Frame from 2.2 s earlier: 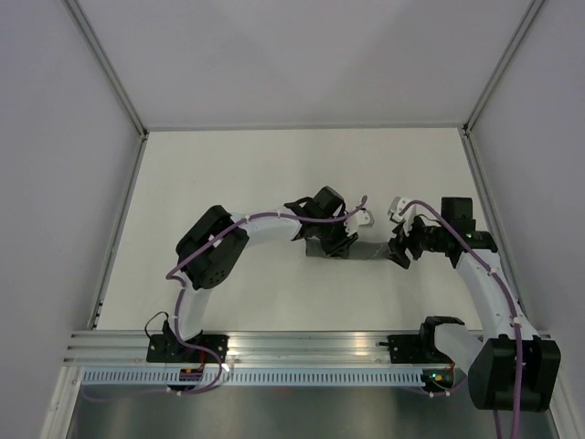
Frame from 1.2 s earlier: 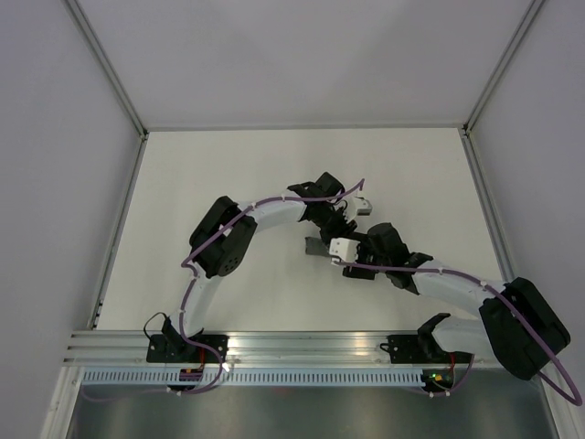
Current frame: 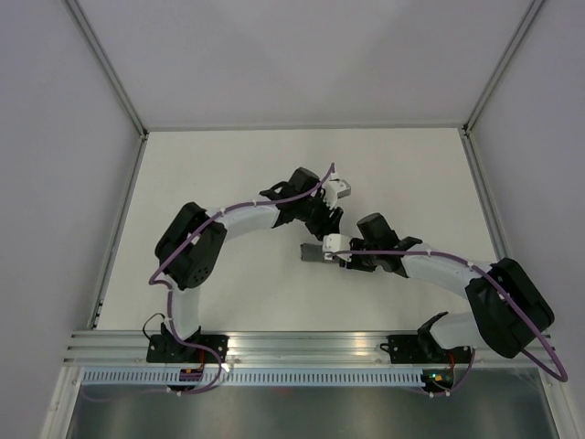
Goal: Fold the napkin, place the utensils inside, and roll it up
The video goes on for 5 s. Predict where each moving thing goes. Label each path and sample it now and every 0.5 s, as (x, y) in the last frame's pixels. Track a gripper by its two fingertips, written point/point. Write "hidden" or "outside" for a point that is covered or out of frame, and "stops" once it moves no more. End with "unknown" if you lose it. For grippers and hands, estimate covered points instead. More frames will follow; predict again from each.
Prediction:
rolled grey napkin: (346, 253) (346, 253) (346, 253) (346, 252) (346, 250) (347, 249) (347, 248) (349, 246) (351, 244) hidden (367, 238)
robot's left gripper: (332, 229)/(340, 239) (307, 202)/(320, 213) (302, 222)/(315, 235) (319, 246)/(331, 264) (339, 242)/(346, 264) (343, 244)/(345, 265) (347, 244)/(348, 259) (348, 247)/(348, 254) (351, 246)/(353, 252) (358, 239)/(363, 245) (362, 237)/(369, 241)
robot's right gripper: (353, 262)/(354, 253) (354, 262)/(355, 253) (354, 261)/(355, 252) (355, 259)/(355, 252) (355, 257)/(355, 251) (355, 257)/(355, 251) (354, 256)/(355, 251) (352, 247)/(357, 236) (361, 198)/(373, 188) (385, 211)/(399, 206) (386, 213)/(402, 210)

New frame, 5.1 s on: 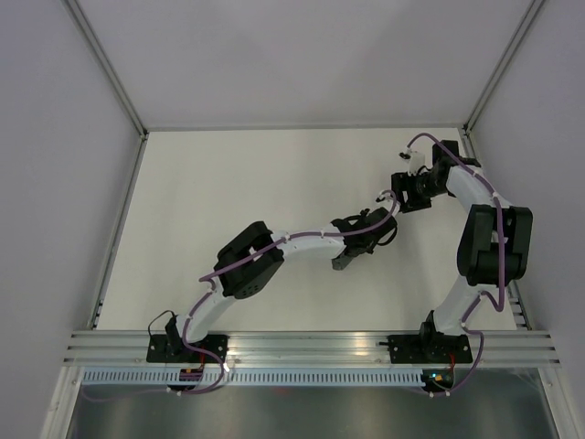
rolled grey napkin: (367, 238) (372, 234) (374, 233) (374, 233) (374, 232) (374, 229) (374, 225) stops
robot's left gripper: (362, 236)/(369, 241) (369, 234)/(379, 238) (368, 232)/(382, 235) (368, 232)/(383, 235) (364, 230)/(382, 234) (358, 231)/(377, 237) (366, 226)/(386, 233) (365, 219)/(386, 226) (360, 215)/(381, 221) (337, 208)/(359, 215) (278, 207)/(300, 211)
robot's right gripper: (385, 212)/(401, 211) (380, 204)/(396, 206) (381, 204)/(398, 207) (380, 211)/(395, 214) (380, 213)/(393, 216) (379, 209)/(392, 212) (377, 202)/(390, 204) (371, 195)/(384, 196) (367, 190)/(382, 190) (393, 160)/(411, 159) (423, 173)/(454, 167)

